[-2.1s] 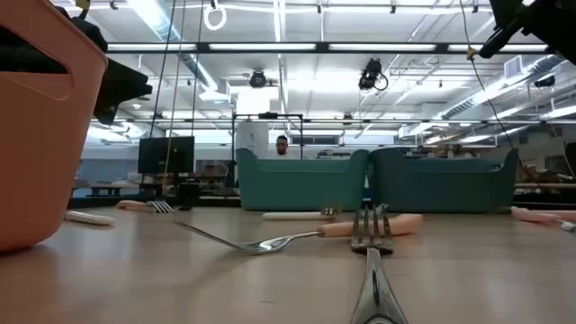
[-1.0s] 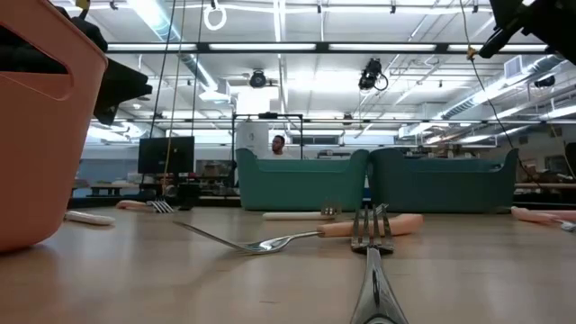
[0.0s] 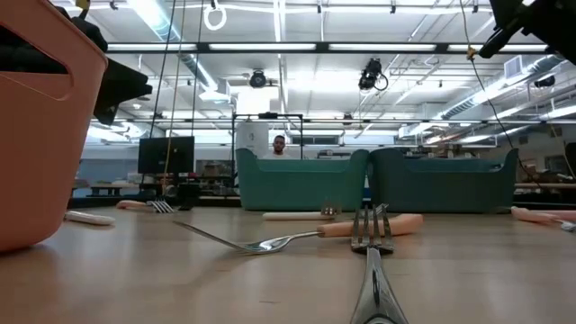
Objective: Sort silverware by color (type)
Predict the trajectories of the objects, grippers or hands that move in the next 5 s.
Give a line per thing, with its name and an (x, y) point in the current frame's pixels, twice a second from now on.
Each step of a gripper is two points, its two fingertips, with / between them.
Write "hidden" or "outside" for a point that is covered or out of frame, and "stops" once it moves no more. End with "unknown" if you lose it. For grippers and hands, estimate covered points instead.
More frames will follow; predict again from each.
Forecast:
robot's left gripper: (151, 90)/(147, 81) (151, 90)/(147, 81) (151, 90)/(147, 81) (151, 90)/(147, 81) (152, 90)/(148, 81) (156, 66)/(153, 57) (154, 37)/(150, 25) (154, 40)/(152, 27) outside outside (167, 32)/(170, 27)
robot's right gripper: outside outside outside outside outside outside (469, 4)/(464, 17) (457, 16)/(452, 31) outside (456, 45)/(465, 53) (500, 87)/(517, 91)

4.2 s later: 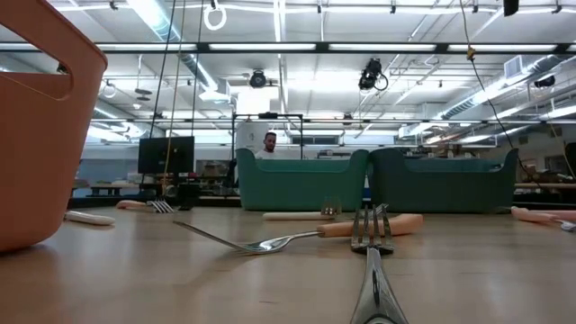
pink-handled fork: (552, 220) (552, 220) (552, 220) (552, 220) (552, 220) (552, 220) (552, 220) (551, 220) (550, 220) (543, 219) (454, 139)
robot's left gripper: outside (164, 14)/(166, 8) (168, 32)/(171, 27) (168, 31)/(171, 27) (170, 28)/(173, 24) (171, 28)/(174, 23) (171, 28)/(174, 23) (170, 28)/(174, 23) (171, 28)/(174, 23) (171, 27)/(174, 23) (175, 23)/(178, 18)
robot's right gripper: outside (495, 78)/(509, 84) (501, 91)/(517, 94) (519, 105)/(539, 105) (570, 168)/outside (535, 167)/(560, 168) (529, 190)/(557, 189) (538, 213)/(567, 210) (542, 226)/(564, 225) (556, 222)/(564, 222) (444, 134)/(450, 136)

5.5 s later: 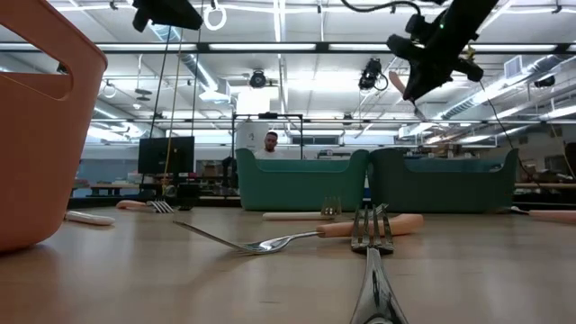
pink-handled fork: (408, 96) (430, 134) (447, 164) hidden hidden hidden hidden hidden hidden hidden hidden
robot's left gripper: (201, 29)/(204, 24) (197, 42)/(202, 38) (195, 44)/(200, 41) (195, 44)/(200, 41) (193, 51)/(198, 47) (187, 73)/(191, 70) (210, 87)/(210, 83) (253, 106)/(253, 103) (281, 127)/(283, 121) (292, 153)/(294, 148) (295, 141)/(297, 132)
robot's right gripper: (408, 100)/(411, 101) (420, 130)/(421, 130) (433, 174)/(433, 173) (437, 180)/(437, 177) (425, 151)/(427, 148) (403, 93)/(409, 93) (407, 74)/(413, 75) (410, 67)/(416, 69) stops

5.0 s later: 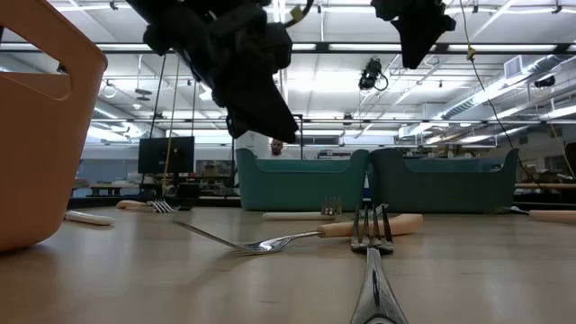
white-handled fork: (72, 216) (72, 216) (72, 216) (72, 216) (72, 216) (72, 216) (72, 216) (69, 216) (67, 217) (85, 216) (113, 215)
robot's left gripper: (295, 141)/(297, 132) (255, 113)/(255, 101) (153, 104)/(145, 97) (85, 149)/(68, 145) (84, 160)/(68, 154) (93, 200)/(79, 197) (97, 203)/(84, 201) (88, 211)/(73, 210) (87, 217)/(73, 215) (109, 231)/(102, 232) (136, 224)/(133, 223)
robot's right gripper: (407, 67)/(414, 69) (398, 49)/(405, 55) (369, 4)/(374, 17) (372, 3)/(375, 17) (367, 12)/(372, 24) (364, 17)/(369, 28) (369, 27)/(373, 36) (382, 42)/(384, 50) (386, 45)/(388, 52) (386, 51)/(388, 57) (385, 52)/(387, 58)

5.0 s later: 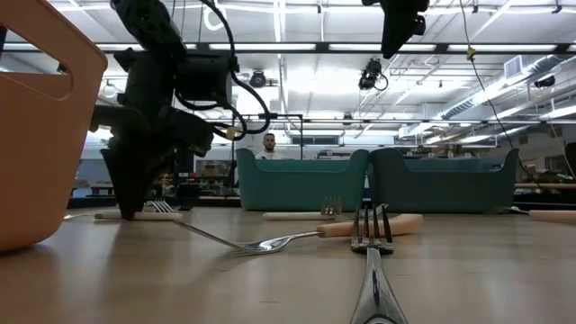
white-handled fork: (113, 215) (129, 216) (135, 216) (135, 216) (135, 216) (136, 214) (136, 214) (132, 217) (133, 217) stops
robot's left gripper: (136, 224)/(133, 223) (165, 202)/(165, 202) (144, 201)/(138, 196) (149, 208)/(143, 205) (140, 228)/(133, 228) (139, 230)/(137, 230) (153, 193)/(153, 193) (126, 200)/(121, 196) (110, 214)/(101, 212) (101, 204)/(93, 204) (130, 200)/(122, 199)

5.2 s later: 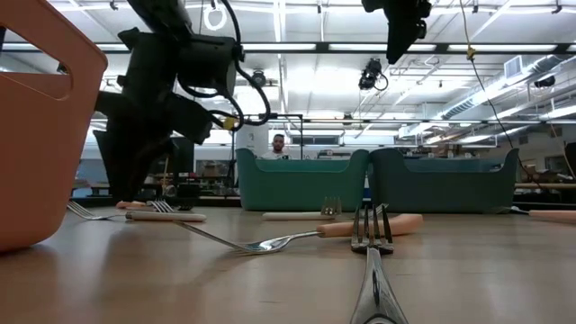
white-handled fork: (137, 215) (136, 215) (135, 215) (136, 214) (151, 197) (254, 112) hidden hidden hidden hidden hidden
robot's left gripper: (128, 202)/(119, 201) (112, 222)/(103, 222) (113, 231)/(106, 231) (115, 223)/(115, 223) (138, 202)/(137, 202) (270, 108)/(270, 108) (284, 111)/(284, 111) (288, 161)/(289, 160) (286, 161)/(290, 159) (263, 113)/(266, 110) (266, 56)/(269, 51)
robot's right gripper: (390, 58)/(392, 63) (390, 58)/(392, 63) (389, 58)/(392, 63) (389, 58)/(392, 63) (389, 58)/(392, 63) (382, 61)/(384, 66) (345, 54)/(349, 58) (347, 58)/(353, 63) (345, 55)/(351, 61) (369, 55)/(371, 62) (436, 71)/(435, 78)

